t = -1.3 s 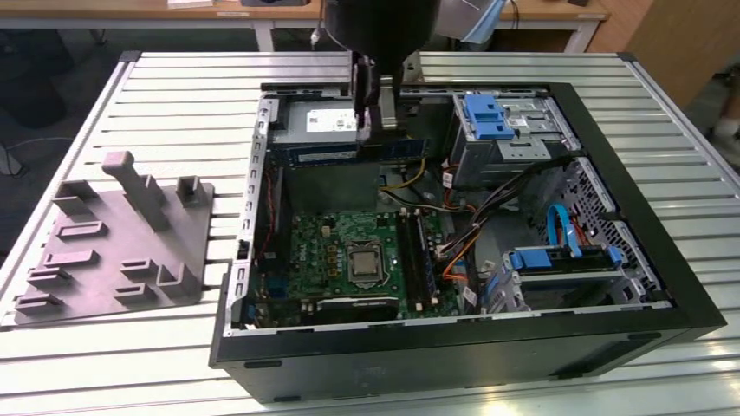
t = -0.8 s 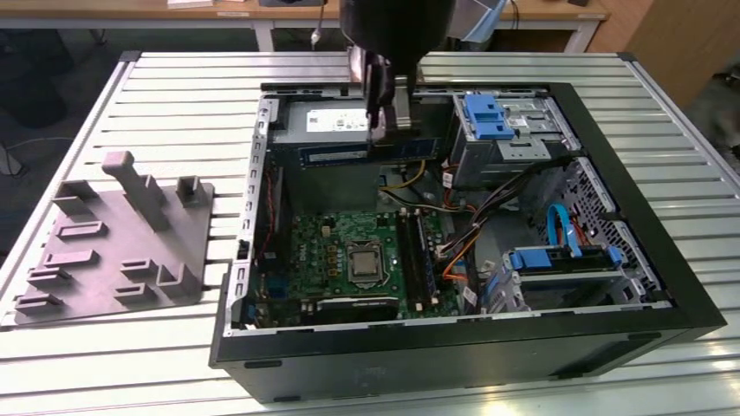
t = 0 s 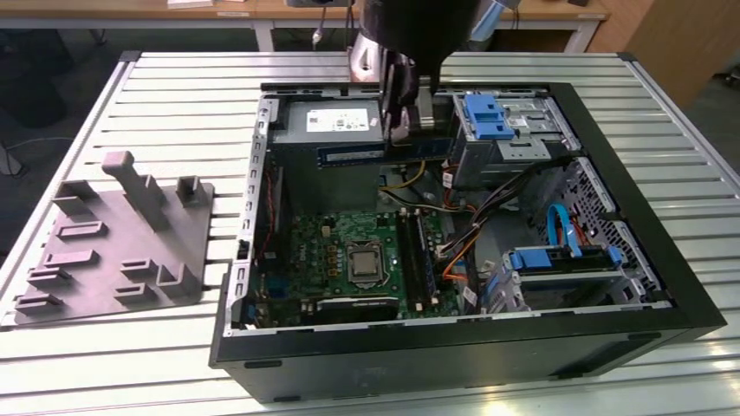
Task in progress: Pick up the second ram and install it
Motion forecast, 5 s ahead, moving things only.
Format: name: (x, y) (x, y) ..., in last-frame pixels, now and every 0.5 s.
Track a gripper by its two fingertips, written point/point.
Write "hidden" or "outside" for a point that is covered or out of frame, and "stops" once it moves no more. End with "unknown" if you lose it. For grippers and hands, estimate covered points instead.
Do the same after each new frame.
blue RAM stick: (385, 151) (397, 151) (409, 151) (421, 151) (432, 151) (432, 151) (431, 151) (425, 154) (419, 158) (416, 164) (414, 169)
gripper: (394, 155)/(395, 158) (404, 155)/(405, 158) (415, 154)/(415, 157) (427, 153)/(428, 156) (441, 153)/(442, 156) (443, 153)/(444, 156) (440, 153)/(441, 156) (434, 155)/(435, 158) (430, 161)/(430, 164) (427, 166)/(428, 169) (426, 171)/(426, 174)

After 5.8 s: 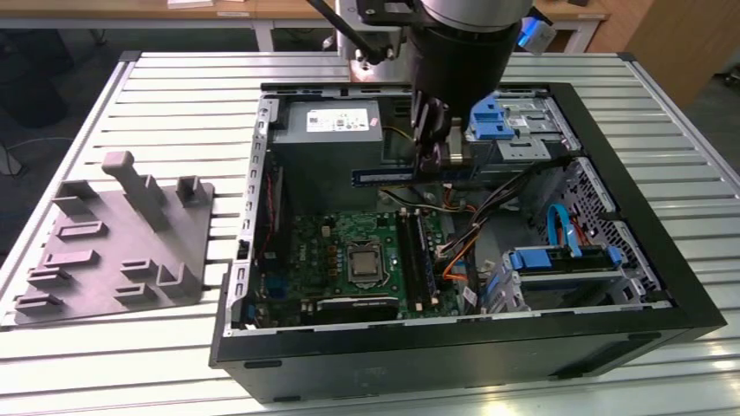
blue RAM stick: (413, 174) (412, 178) (411, 181) (410, 184) (410, 187) (410, 190) (409, 192) (408, 194) (407, 198) (404, 202) (399, 205)
gripper: (424, 177)/(425, 180) (423, 180)/(424, 183) (423, 184)/(424, 186) (423, 187)/(423, 190) (422, 189)/(423, 192) (422, 192)/(422, 195) (421, 194)/(422, 197) (420, 197)/(421, 200) (419, 201)/(420, 204) (418, 206)/(419, 209) (415, 209)/(415, 212)

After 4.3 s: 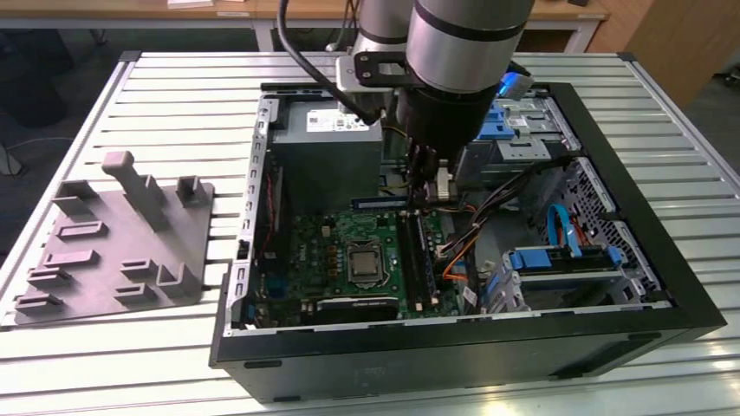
blue RAM stick: (406, 201) (401, 204) (396, 207) (393, 211) (391, 214) stops
gripper: (419, 204)/(419, 207) (417, 208)/(418, 210) (410, 211)/(410, 213) (405, 214)/(405, 217) (405, 218)/(405, 221) stops

